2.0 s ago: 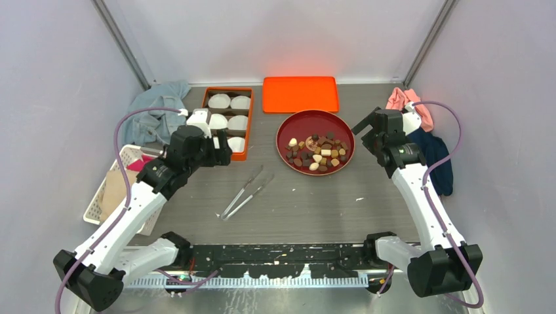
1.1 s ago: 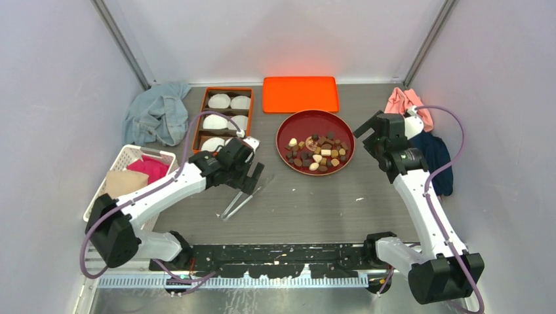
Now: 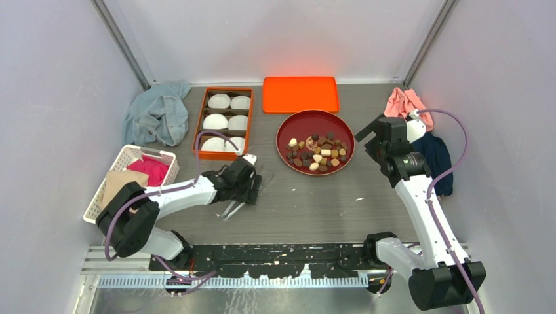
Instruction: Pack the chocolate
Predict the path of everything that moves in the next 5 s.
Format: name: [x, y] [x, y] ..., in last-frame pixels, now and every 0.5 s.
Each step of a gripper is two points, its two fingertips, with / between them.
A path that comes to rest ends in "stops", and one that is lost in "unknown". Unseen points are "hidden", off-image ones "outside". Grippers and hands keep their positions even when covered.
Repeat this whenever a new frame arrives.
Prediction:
metal tongs: [248, 192] [252, 193] [248, 192] [248, 192] [246, 191] [263, 162] [275, 155] [287, 150] stops
robot's left gripper: [237, 194]/[255, 199] [245, 195]/[259, 197] [234, 193]/[256, 197] [237, 195]/[253, 198] [242, 194]/[248, 195] [260, 161]/[266, 163] [270, 154]/[280, 159] [282, 150]/[290, 154] [282, 156]/[290, 160] stops

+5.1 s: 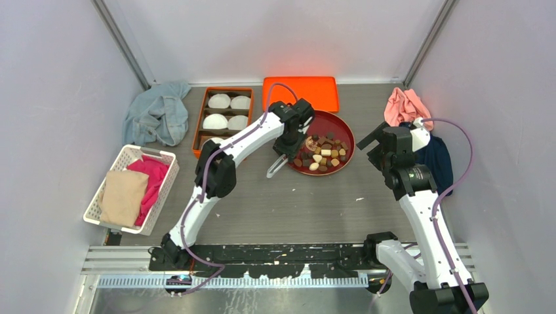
metal tongs: [289, 154] [291, 154] [285, 147] [278, 139] [262, 136] [229, 139] [230, 150] [230, 152] [228, 154] [228, 149] [255, 145]
robot's left gripper: [283, 157]/[290, 161] [283, 158]/[291, 162] [284, 160]/[290, 163] [286, 142]/[292, 145] [262, 136]/[269, 137] [225, 142]/[232, 142] [225, 155]/[232, 155] [225, 158]/[232, 158] [223, 160]/[231, 161] [224, 159]/[229, 160] [250, 141]/[255, 142]

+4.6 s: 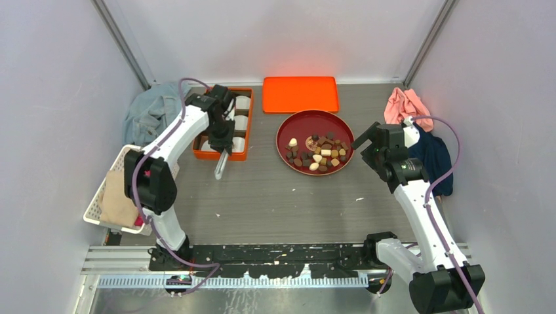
metal tongs: [228, 147] [265, 144] [274, 146] [280, 148] [281, 152] stops
robot's left gripper: [225, 153]/[230, 154] [259, 144]/[264, 145] [272, 153]/[279, 155] [274, 152]/[282, 154] [274, 156]/[283, 158] stops

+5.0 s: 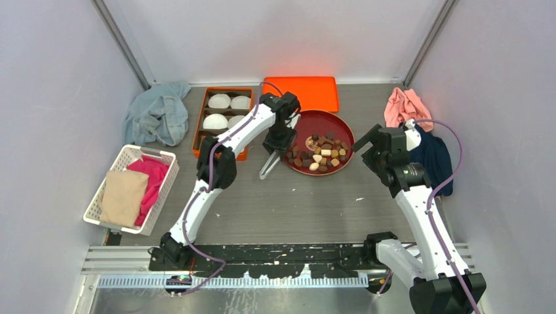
metal tongs: [279, 154] [278, 157] [277, 155] [267, 160] [258, 171] [258, 178] [259, 179] [258, 179] [257, 175] [263, 150] [277, 148]
robot's left gripper: [274, 156]/[282, 160] [272, 158]/[282, 162] [273, 158]/[281, 161] [266, 152]/[274, 154] [249, 176]/[258, 179] [252, 176]/[266, 179] [245, 180]/[264, 185] [248, 180]/[263, 183] [250, 179]/[257, 181] [260, 151]/[265, 152] [271, 147]/[280, 151]

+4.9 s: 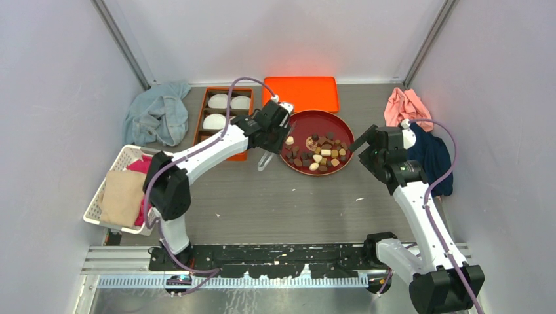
metal tongs: [277, 147] [279, 150] [279, 151] [279, 152] [279, 152] [279, 152] [280, 149] [280, 139] [237, 138] [216, 142] [214, 146]
white chocolate: [289, 140] [289, 140] [289, 140] hidden hidden hidden [292, 138] [293, 125] [246, 122] [223, 127] [221, 132]
robot's left gripper: [271, 146]/[280, 149] [273, 150]/[282, 153] [272, 152]/[281, 156] [271, 151]/[280, 155] [273, 149]/[283, 153] [274, 150]/[282, 153] [277, 149]/[285, 151] [276, 137]/[284, 140] [229, 133]/[237, 134] [211, 143]/[220, 143] [208, 149]/[217, 148]
robot's right gripper: [352, 146]/[369, 165] [352, 146]/[370, 164] [352, 146]/[370, 165] [353, 146]/[371, 164] [353, 146]/[371, 164] [353, 146]/[371, 164] [353, 146]/[371, 164] [353, 146]/[371, 165] [353, 141]/[371, 161] [352, 141]/[370, 160] [360, 129]/[378, 149]

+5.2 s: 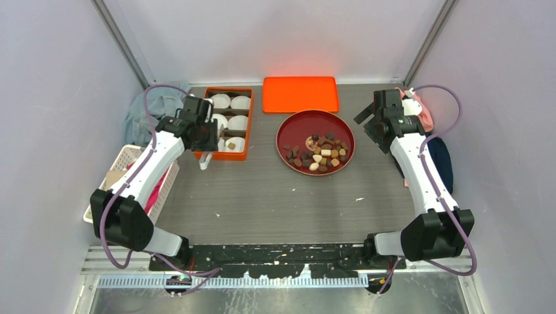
metal tongs: [213, 147] [208, 149] [207, 150] [209, 152] [209, 151] [209, 149] [205, 140] [216, 135] [265, 140] [280, 146] [279, 143]
white chocolate: [220, 132] hidden hidden hidden hidden hidden [214, 143] [214, 143] hidden hidden hidden
robot's left gripper: [207, 149]/[216, 149] [202, 152]/[211, 152] [202, 155]/[211, 154] [203, 155]/[212, 155] [204, 154]/[213, 154] [203, 154]/[213, 154] [200, 144]/[208, 144] [212, 136]/[219, 136] [268, 141]/[273, 143] [275, 146]/[280, 148] [276, 144]/[281, 146]

